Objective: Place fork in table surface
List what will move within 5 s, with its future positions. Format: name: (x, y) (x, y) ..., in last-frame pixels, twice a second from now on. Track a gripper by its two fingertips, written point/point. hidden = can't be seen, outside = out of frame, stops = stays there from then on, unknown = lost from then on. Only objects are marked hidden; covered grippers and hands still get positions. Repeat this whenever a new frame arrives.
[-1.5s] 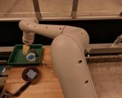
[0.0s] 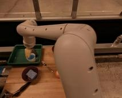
robot's right gripper: (28, 58)/(33, 47) (38, 62)/(45, 51) (37, 63)/(44, 52) (38, 67)/(44, 57) (41, 69)/(47, 59) (40, 71)/(46, 61) (43, 72)/(49, 62) (44, 72)/(51, 63) (44, 71)/(50, 63) (43, 72)/(48, 64) (45, 69)/(46, 67)

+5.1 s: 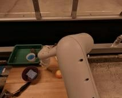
silver metal fork: (46, 67) (46, 67) (49, 66) (52, 63) (52, 59) (51, 57) (51, 60) (50, 63) (48, 65) (48, 66) (48, 66)
robot's right gripper: (45, 69)/(46, 67) (45, 68)/(46, 68) (48, 67)/(48, 66) (51, 64)/(52, 63) (51, 59)/(52, 58) (50, 57)/(50, 57) (50, 60)/(50, 59) (47, 64)/(47, 64) (46, 66)/(48, 64) (44, 69)/(50, 62) (44, 69)/(51, 61)

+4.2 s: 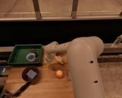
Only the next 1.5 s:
robot's right gripper: (45, 67)/(49, 63) (44, 69)/(51, 61) (44, 67)/(51, 59) (48, 64)/(57, 55)

